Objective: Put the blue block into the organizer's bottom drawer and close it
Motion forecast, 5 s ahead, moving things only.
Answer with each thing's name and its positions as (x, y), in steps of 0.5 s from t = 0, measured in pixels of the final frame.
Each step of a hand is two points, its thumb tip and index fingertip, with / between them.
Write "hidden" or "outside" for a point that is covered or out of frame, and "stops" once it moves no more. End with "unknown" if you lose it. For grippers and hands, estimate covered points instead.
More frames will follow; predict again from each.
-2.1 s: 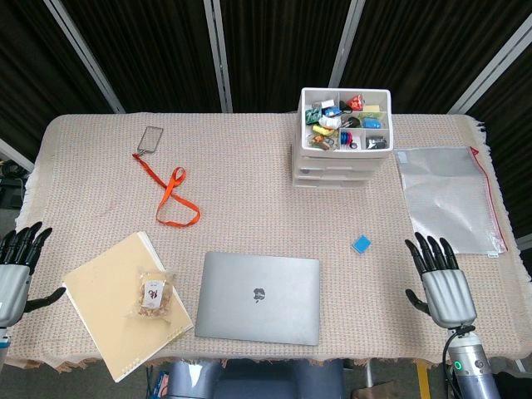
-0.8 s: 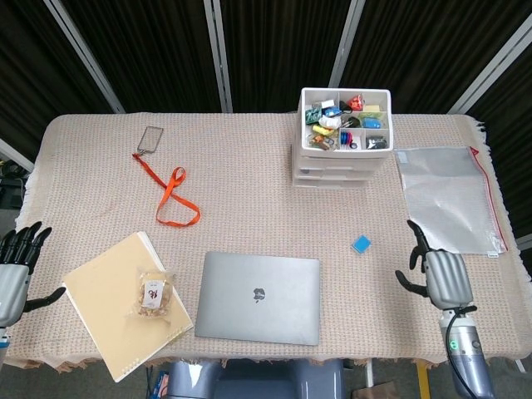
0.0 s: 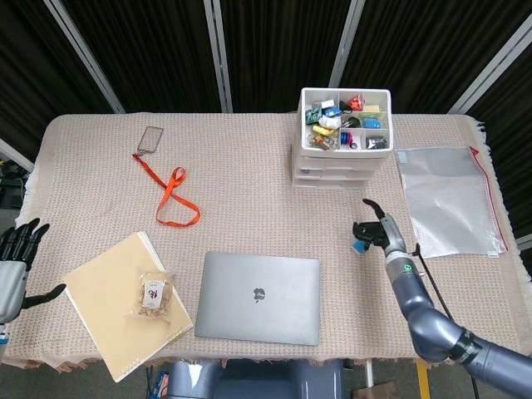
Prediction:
clear bottom drawer: (330, 168) (330, 168) (330, 168) (330, 168) (330, 168) (330, 168) (330, 168) (329, 169) (327, 176) (324, 184) (322, 186)
right robot hand: (355, 223)/(363, 200) (331, 210)/(338, 196) (323, 208)/(325, 197) (322, 204)/(322, 195) (320, 197)/(322, 187) (322, 193)/(326, 185) (322, 190)/(321, 184) (321, 191)/(318, 185) (318, 198)/(314, 192) (316, 208)/(311, 202) (313, 220)/(308, 214)

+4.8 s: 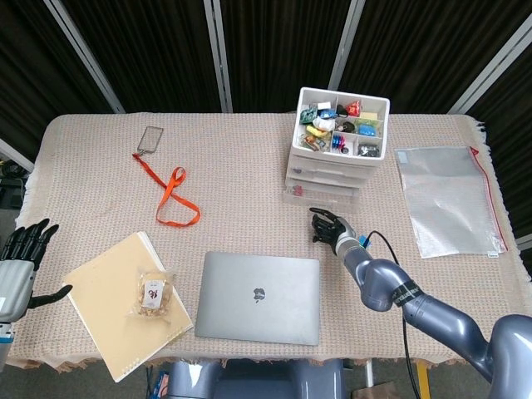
clear bottom drawer: (322, 186) (322, 186) (322, 186) (322, 186) (322, 186) (321, 190) (319, 196) stops
right robot hand: (315, 215)/(310, 209) (312, 226)/(310, 217) (320, 233)/(329, 209) (341, 226)/(349, 197) (343, 225)/(349, 198) (336, 228)/(339, 207) (336, 233)/(338, 215) (333, 242)/(337, 214) (338, 258)/(350, 209) (349, 258)/(357, 222) (354, 257)/(363, 226)

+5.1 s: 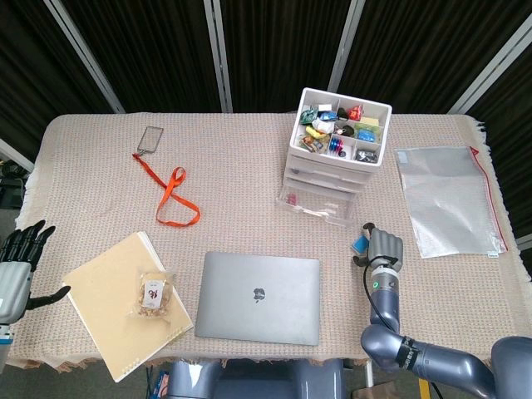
blue block: (361, 244) (362, 242) (362, 240) (360, 233) (359, 214) (351, 211) (349, 212) (345, 211) stops
right robot hand: (355, 257)/(364, 227) (360, 252)/(368, 226) (361, 250)/(368, 231) (360, 242)/(367, 225) (359, 224)/(366, 205) (352, 220)/(360, 203) (349, 221)/(357, 204) (346, 219)/(357, 195) (343, 221)/(359, 187) (342, 231)/(348, 207) (345, 250)/(329, 211)

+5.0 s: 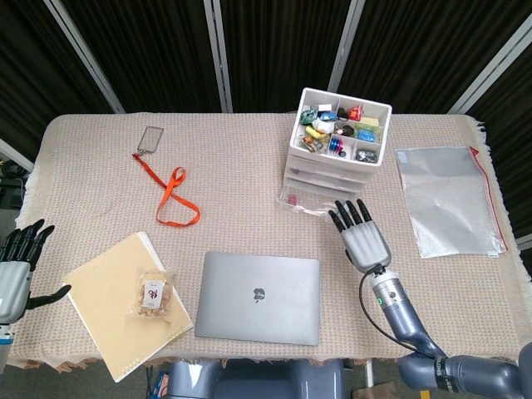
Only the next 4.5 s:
clear bottom drawer: (318, 197) (318, 197) (318, 197) (318, 196) (321, 188) (325, 175) stops
right robot hand: (347, 251)/(330, 211) (321, 234)/(316, 212) (312, 232)/(309, 214) (316, 231)/(311, 214) (321, 225)/(319, 207) (330, 212)/(330, 194) (333, 208)/(334, 190) (359, 232)/(360, 205) (386, 259)/(389, 221) (405, 276)/(407, 232)

